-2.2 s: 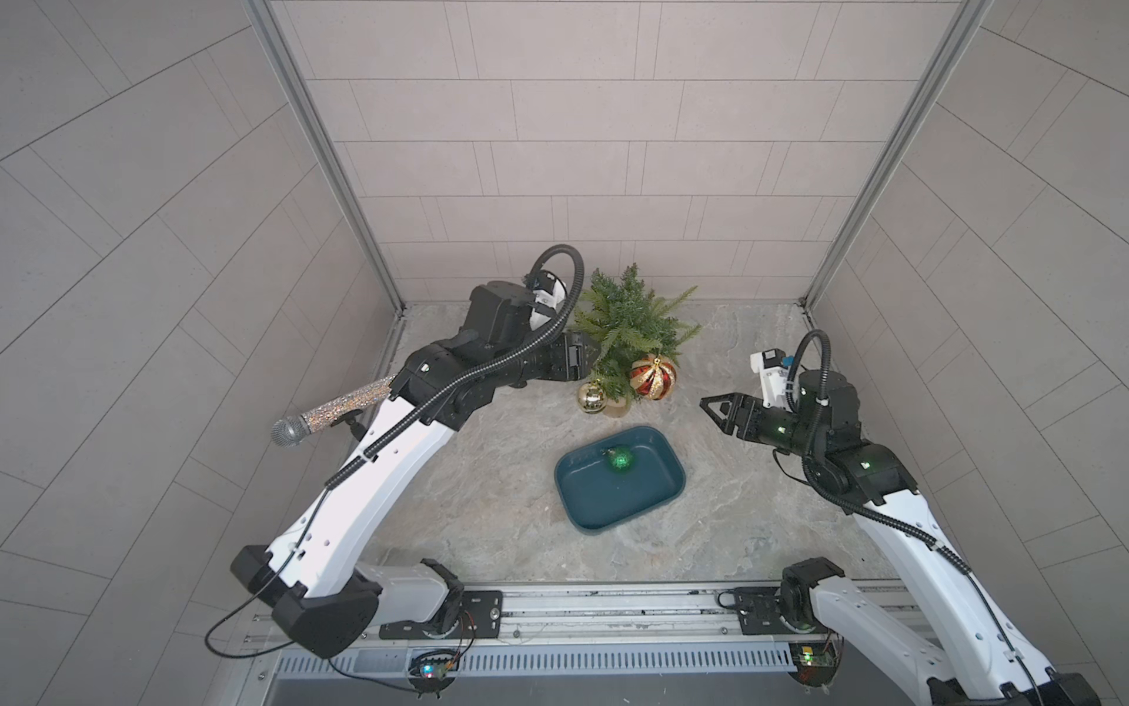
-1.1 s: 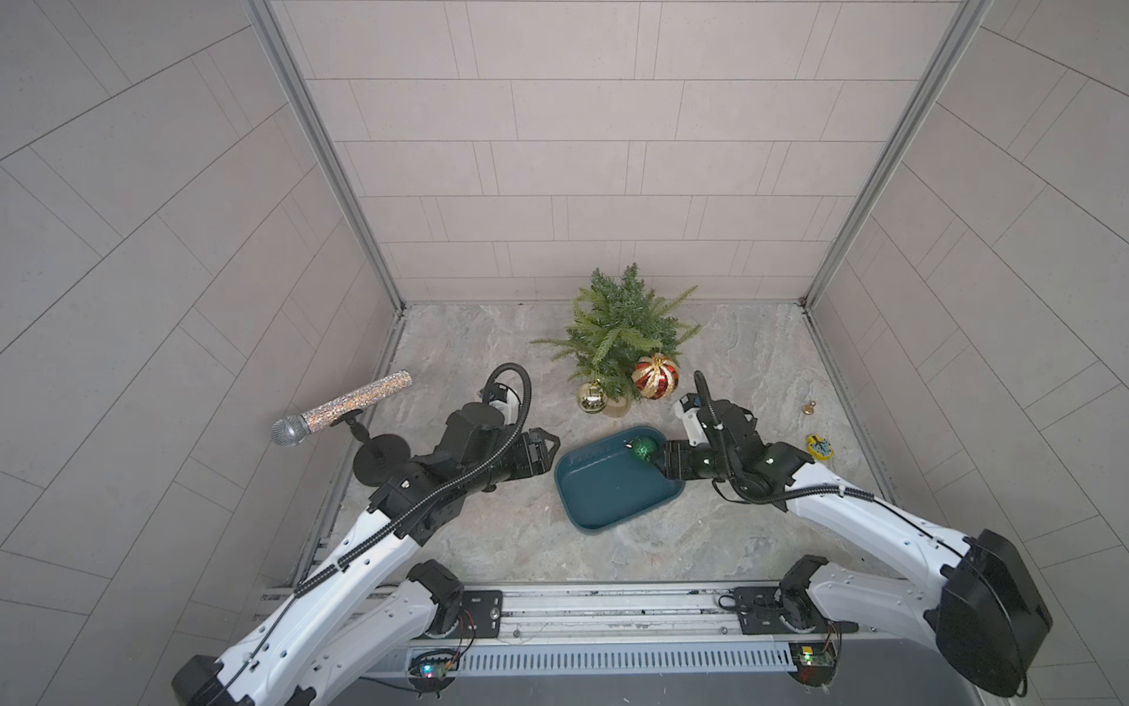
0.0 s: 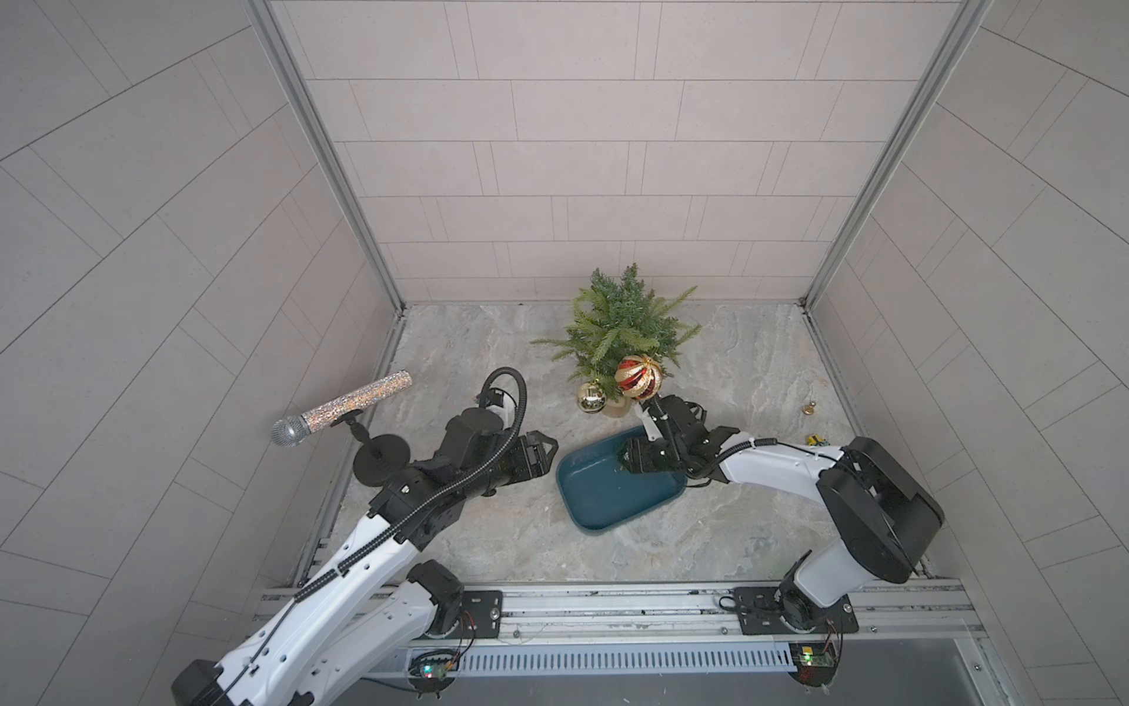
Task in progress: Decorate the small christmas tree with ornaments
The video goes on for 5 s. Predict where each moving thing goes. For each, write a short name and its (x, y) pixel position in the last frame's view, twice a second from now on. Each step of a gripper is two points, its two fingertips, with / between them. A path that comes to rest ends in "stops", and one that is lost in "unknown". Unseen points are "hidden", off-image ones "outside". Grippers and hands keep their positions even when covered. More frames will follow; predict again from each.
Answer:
green ball ornament: (632, 457) (630, 454) (684, 419) (710, 365) (697, 321) (684, 301) (680, 298) (681, 302) stops
left gripper: (559, 441)/(556, 448) (559, 441)/(556, 448) (566, 433)/(564, 440) (574, 423)/(572, 430) stops
right gripper: (626, 447)/(623, 462) (626, 443)/(623, 461) (689, 415)/(679, 429) (713, 362)/(700, 374) (703, 318)/(689, 330) (690, 297)/(676, 310) (685, 294)/(672, 308) (686, 296)/(672, 310) stops

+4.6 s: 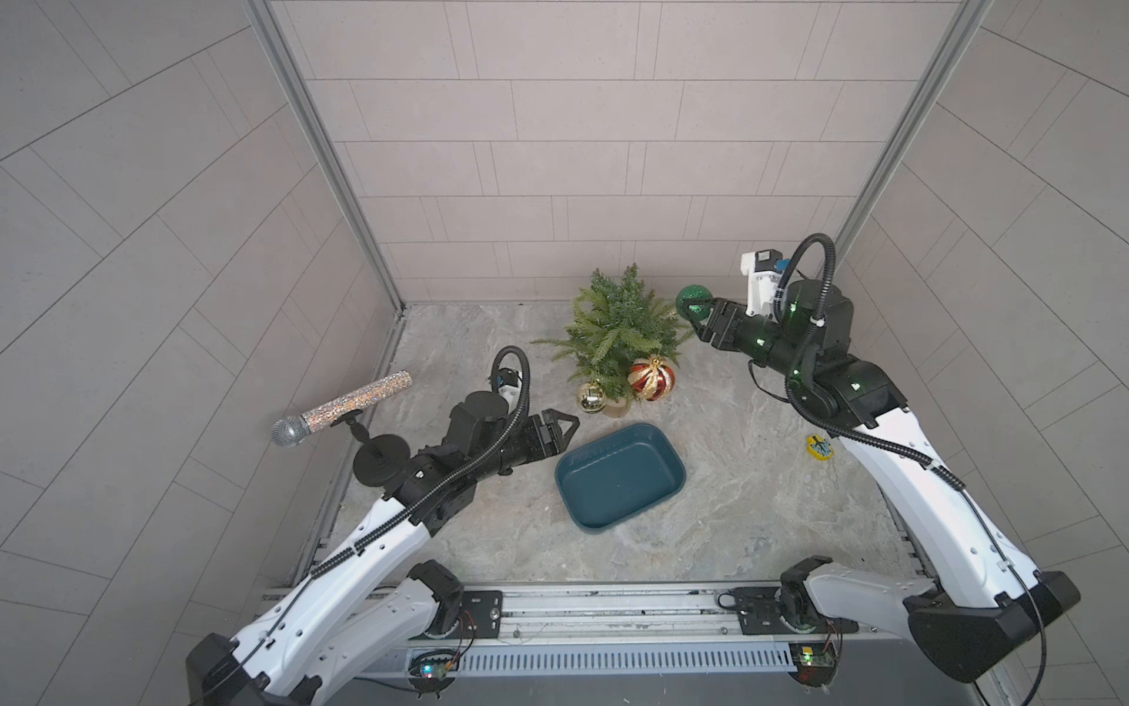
green ball ornament: (693, 304) (681, 309) (672, 307) (669, 307) (670, 301) (674, 298) (686, 307) (686, 326) (683, 335) stops
left gripper: (580, 418)/(579, 425) (580, 418)/(579, 425) (582, 417)/(580, 424) (580, 417)/(579, 424) (580, 417)/(579, 424) (580, 417)/(579, 424) (583, 417)/(581, 424) (584, 417)/(582, 424) (577, 420)/(576, 427) (542, 419)/(544, 427) (460, 407)/(467, 409)
right gripper: (699, 300)/(684, 312) (686, 305)/(672, 318) (676, 304)/(663, 316) (674, 300)/(660, 312) (674, 295)/(661, 307) (677, 293)/(665, 306) (690, 300)/(677, 315) (699, 313)/(694, 325) (705, 359)/(702, 367) (732, 393)/(726, 407) (781, 408)/(791, 419)

